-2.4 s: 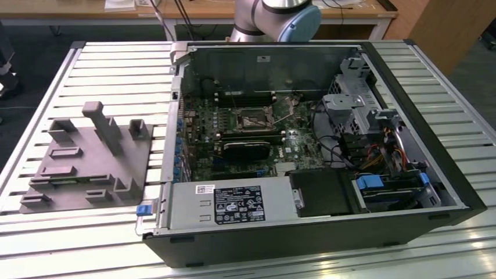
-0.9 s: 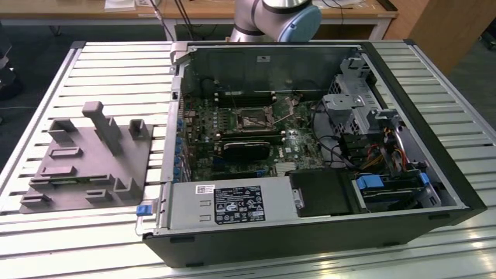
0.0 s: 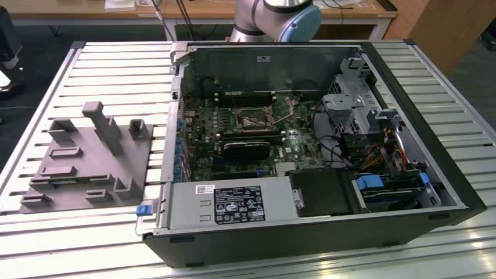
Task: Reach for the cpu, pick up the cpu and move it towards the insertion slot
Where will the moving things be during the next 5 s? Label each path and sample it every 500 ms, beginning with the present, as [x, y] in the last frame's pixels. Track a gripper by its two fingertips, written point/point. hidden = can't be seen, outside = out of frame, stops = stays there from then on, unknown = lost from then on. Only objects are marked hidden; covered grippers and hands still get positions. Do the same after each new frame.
silver square CPU: [0, 78] [3, 78] [10, 78] [18, 78] [26, 78] [35, 78] [44, 78] [53, 78] [62, 78] [70, 78] [77, 78]
black robot gripper: [0, 84]/[17, 80] [0, 84]/[24, 80] [0, 84]/[32, 80] [3, 84]/[40, 80] [10, 84]/[47, 79] [18, 84]/[56, 79] [27, 83]/[65, 79] [35, 83]/[73, 79] [44, 83]/[82, 78] [52, 83]/[90, 78] [60, 82]/[98, 78]

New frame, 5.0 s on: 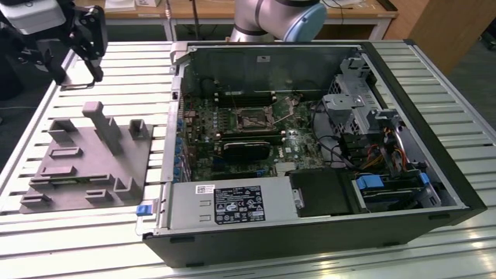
silver square CPU: [77, 78] [85, 78] [92, 77] [100, 77] [109, 77] [116, 77] [123, 76] [130, 76] [137, 76] [145, 75] [154, 75]
black robot gripper: [60, 82]/[98, 78] [68, 82]/[105, 78] [76, 82]/[113, 78] [84, 81]/[120, 78] [91, 81]/[128, 78] [99, 81]/[135, 77] [106, 81]/[142, 77] [114, 80]/[149, 77] [121, 80]/[156, 77] [129, 80]/[164, 76] [137, 79]/[172, 76]

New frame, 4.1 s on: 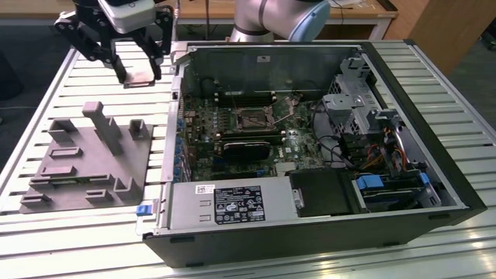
silver square CPU: [139, 76] [147, 75] [155, 75] [163, 74] [171, 74] [180, 74] [188, 73] [196, 73] [208, 73] [219, 73] [226, 73]
black robot gripper: [122, 80]/[157, 77] [131, 80]/[166, 76] [139, 79]/[174, 76] [147, 79]/[182, 76] [154, 79]/[188, 76] [164, 79]/[198, 76] [172, 79]/[206, 76] [179, 78]/[213, 76] [192, 78]/[225, 75] [202, 78]/[236, 75] [210, 79]/[243, 76]

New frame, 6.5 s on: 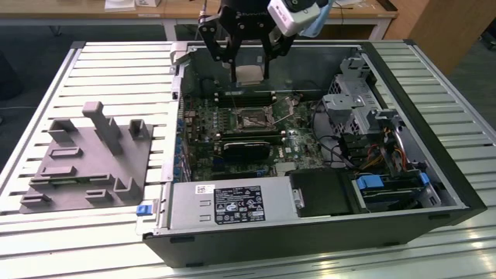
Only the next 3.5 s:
silver square CPU: [250, 74] [252, 74] [254, 74] [256, 73] [257, 73] [258, 72] [259, 71] [262, 70]
black robot gripper: [233, 79]/[267, 77] [236, 79]/[268, 76] [238, 78]/[270, 76] [241, 78]/[271, 75] [243, 77]/[273, 75] [244, 76]/[273, 74] [246, 75]/[274, 73] [249, 74]/[276, 72]

